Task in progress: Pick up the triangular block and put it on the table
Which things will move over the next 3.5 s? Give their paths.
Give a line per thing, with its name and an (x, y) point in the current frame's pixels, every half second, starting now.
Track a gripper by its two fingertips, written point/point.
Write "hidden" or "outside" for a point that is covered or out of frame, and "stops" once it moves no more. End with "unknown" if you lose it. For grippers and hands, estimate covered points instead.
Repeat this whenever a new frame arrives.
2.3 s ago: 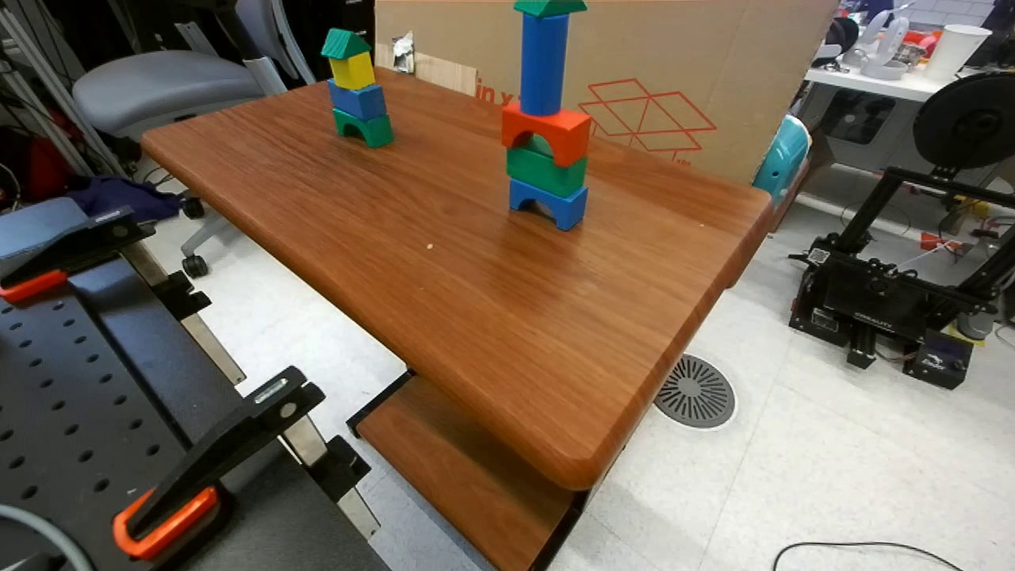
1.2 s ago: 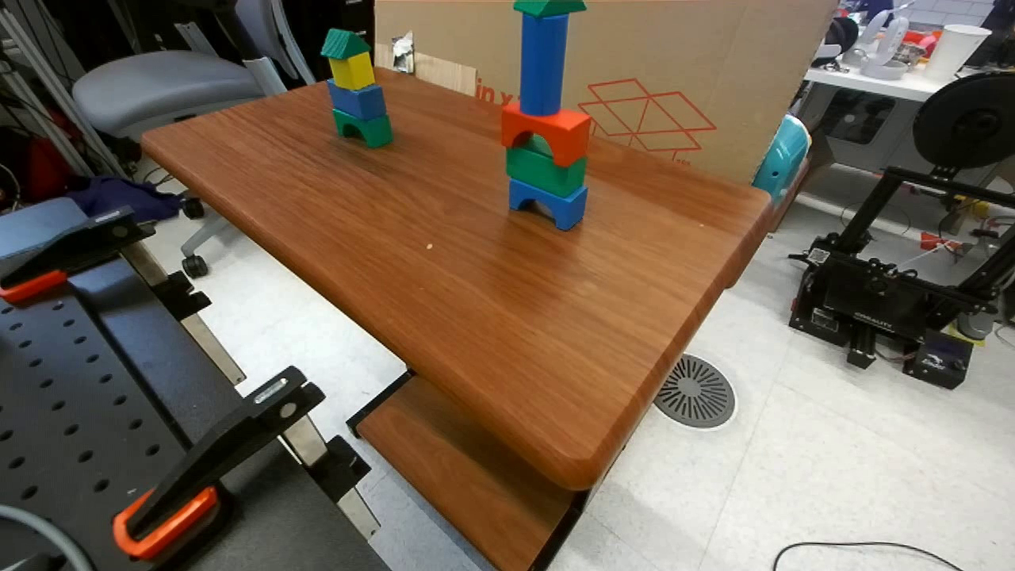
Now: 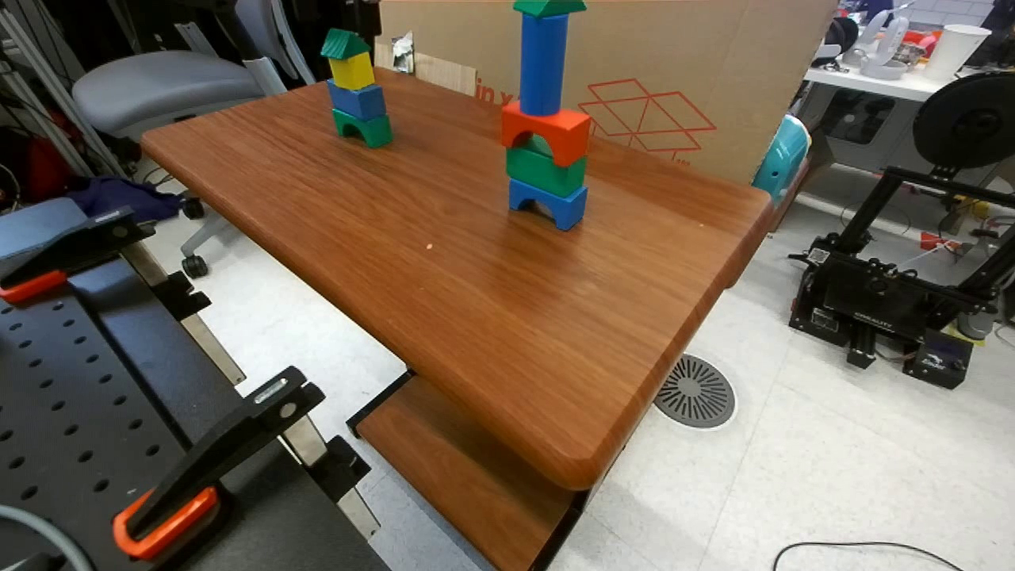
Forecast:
green triangular block: (344, 44) (338, 37) (332, 30) (297, 44) (271, 88) (284, 154) (290, 176) (292, 176)
black robot gripper: (370, 36)/(316, 25) (359, 36)/(319, 26) (348, 35)/(322, 27) (313, 52)/(292, 43) (288, 95)/(266, 86) (297, 161)/(277, 151) (305, 179)/(276, 168) (277, 104)/(230, 91)

